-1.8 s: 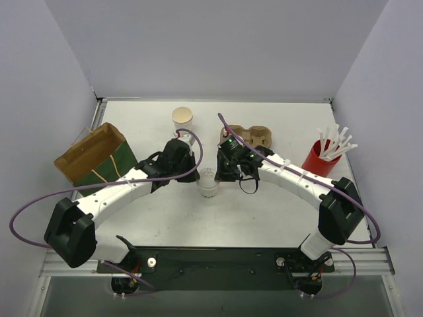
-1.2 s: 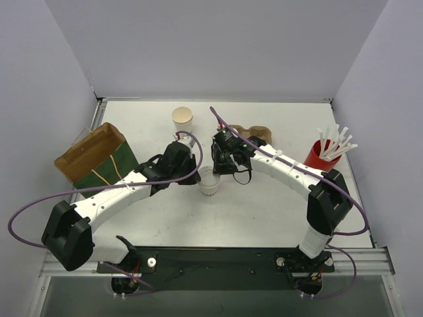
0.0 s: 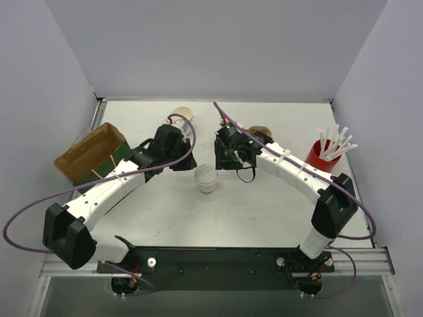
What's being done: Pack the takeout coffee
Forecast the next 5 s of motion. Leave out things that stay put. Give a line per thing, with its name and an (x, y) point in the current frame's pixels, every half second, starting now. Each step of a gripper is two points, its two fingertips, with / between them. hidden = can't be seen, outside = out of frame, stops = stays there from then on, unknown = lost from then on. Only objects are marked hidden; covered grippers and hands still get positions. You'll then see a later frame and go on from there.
white lidded coffee cup: (206, 179) (206, 179) (203, 180) (200, 182) stops
robot's left gripper: (192, 165)/(197, 165) (195, 163)/(201, 164) (196, 162)/(202, 162) (192, 168)/(197, 168) (185, 171)/(194, 171) (188, 160)/(195, 161) (190, 165)/(195, 165) (192, 169)/(195, 169) (192, 165)/(197, 165) (189, 168)/(193, 169) (191, 177)/(195, 177)
robot's right gripper: (217, 167)/(223, 167) (213, 187)/(218, 187) (207, 193)/(211, 193) (212, 184)/(216, 184) (214, 175)/(218, 175) (213, 174)/(218, 174) (205, 179)/(210, 179) (203, 182)/(206, 182) (203, 183)/(209, 183) (212, 165)/(218, 165) (202, 168)/(208, 168)

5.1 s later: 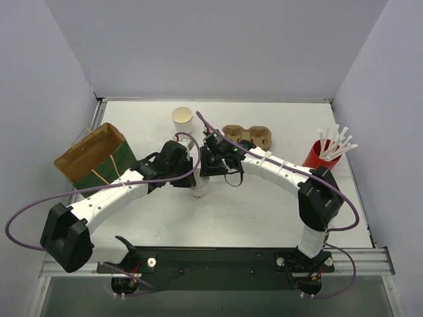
white lidded coffee cup: (198, 182) (197, 185) (199, 188) (200, 188) (202, 188) (208, 187) (210, 187) stops
robot's left gripper: (192, 184)/(195, 184) (192, 182)/(196, 182) (190, 174)/(194, 174) (189, 188)/(193, 188) (192, 191)/(194, 191) (196, 182)/(198, 182) (197, 177)/(201, 177) (197, 181)/(201, 181) (200, 182)/(203, 182) stops
robot's right gripper: (200, 174)/(205, 174) (202, 178)/(206, 178) (205, 180)/(213, 179) (198, 174)/(205, 172) (200, 176)/(205, 175) (213, 183)/(216, 183) (216, 179)/(220, 179) stops

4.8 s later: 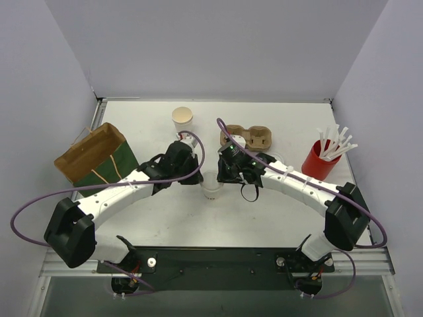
robot's left gripper: (201, 180)/(203, 180) (200, 178)/(203, 178) (192, 163)/(199, 162) (180, 160)/(187, 159) (180, 161)/(187, 160) (180, 161)/(186, 161) (180, 162)/(186, 161) (181, 164)/(187, 163) (186, 167)/(192, 167) (187, 169)/(193, 168) (194, 166)/(199, 166)
robot's right gripper: (217, 179)/(219, 179) (216, 177)/(219, 177) (212, 172)/(224, 171) (201, 176)/(219, 171) (200, 179)/(219, 173) (200, 181)/(218, 175) (204, 179)/(216, 175) (202, 179)/(219, 174) (204, 176)/(222, 172) (202, 184)/(222, 177) (213, 187)/(229, 184)

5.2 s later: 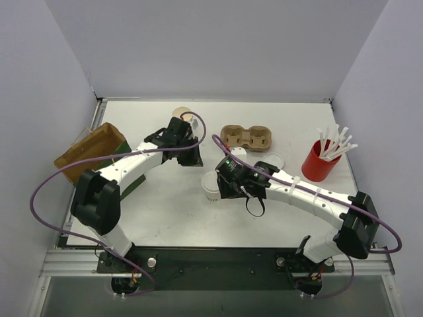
white lidded coffee cup: (213, 186) (211, 192) (210, 197) stops
robot's left gripper: (199, 165)/(203, 165) (204, 176)/(207, 176) (196, 185)/(199, 184) (194, 189)/(196, 189) (193, 193)/(195, 193) (190, 191)/(192, 191) (187, 188)/(188, 188) stops
robot's right gripper: (223, 193)/(232, 192) (224, 188)/(231, 188) (222, 179)/(230, 180) (213, 188)/(226, 191) (206, 188)/(221, 196) (205, 186)/(220, 197) (202, 187)/(217, 200) stops

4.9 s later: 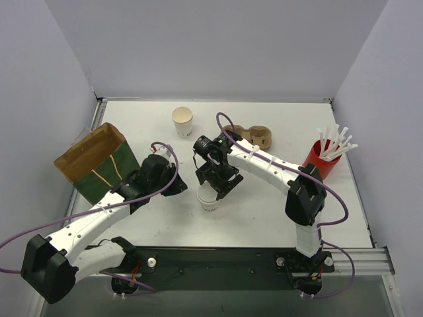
white lidded coffee cup: (208, 196) (208, 196) (215, 197) (247, 200) (269, 193) (272, 191) (272, 190) (272, 190) (272, 189) (279, 191) (287, 195)
robot's right gripper: (202, 186)/(215, 199) (202, 187)/(215, 198) (207, 187)/(220, 198) (240, 187)/(253, 199) (271, 189)/(283, 202) (278, 187)/(289, 199) (271, 180)/(288, 188) (264, 181)/(286, 186) (263, 182)/(283, 187) (270, 183)/(287, 188) (282, 187)/(299, 194)

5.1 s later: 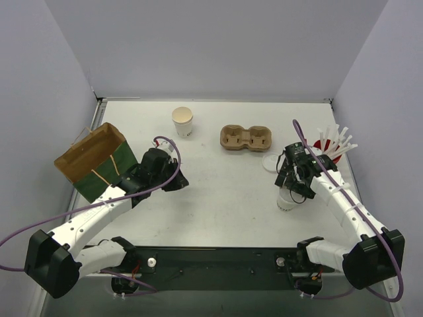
robot's left gripper: (186, 183)/(188, 183) (187, 181)/(189, 180) (189, 176)/(191, 175) (197, 155)/(203, 154) (217, 135)/(223, 135) (222, 131)/(228, 131) (220, 132)/(226, 132) (219, 132)/(225, 132) (215, 133)/(222, 133) (217, 129)/(224, 129) (218, 130)/(223, 131)
robot's right gripper: (282, 187)/(300, 194) (279, 185)/(303, 195) (280, 173)/(304, 183) (260, 137)/(266, 139) (270, 130)/(273, 131) (268, 136)/(271, 137) (268, 137)/(271, 138) stops

